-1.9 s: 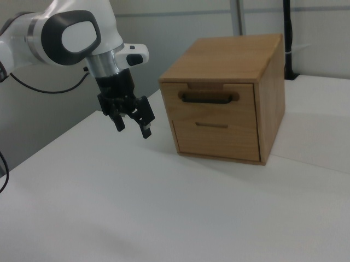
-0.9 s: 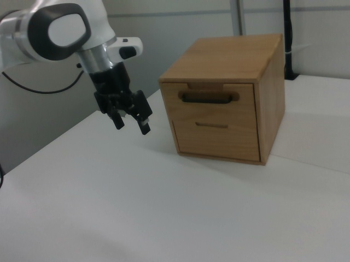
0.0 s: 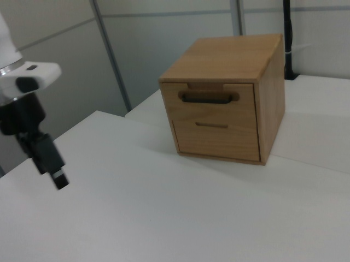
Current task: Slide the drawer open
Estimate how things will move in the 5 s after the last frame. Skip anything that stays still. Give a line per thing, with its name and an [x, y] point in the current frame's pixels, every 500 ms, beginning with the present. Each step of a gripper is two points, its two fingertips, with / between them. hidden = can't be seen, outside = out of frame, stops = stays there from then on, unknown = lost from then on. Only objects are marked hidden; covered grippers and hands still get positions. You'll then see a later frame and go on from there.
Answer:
gripper: [65, 183]/[49, 171] [32, 212]/[32, 188] [57, 192]/[73, 161] [102, 170]/[120, 141] [145, 144]/[156, 115] [174, 123]/[181, 95] [190, 118]/[196, 91] [199, 121]/[203, 96] [201, 111]/[202, 100] [202, 106]/[202, 101] [199, 112]/[199, 107]

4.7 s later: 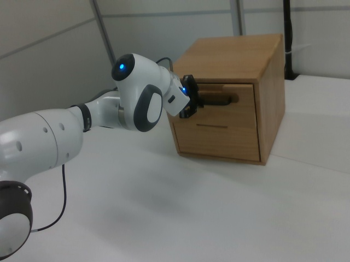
wooden drawer with black handle: [211, 106] [205, 114] [201, 119] [198, 122] stops
gripper: [202, 106]/[202, 102] [196, 119]/[197, 115] [196, 137]/[197, 133] [191, 141]/[193, 137] [178, 143]/[180, 139] [171, 145]/[172, 142] [157, 144]/[153, 132] [151, 146]/[132, 135] [156, 146]/[131, 142] [151, 147]/[126, 142] [147, 147]/[121, 141]

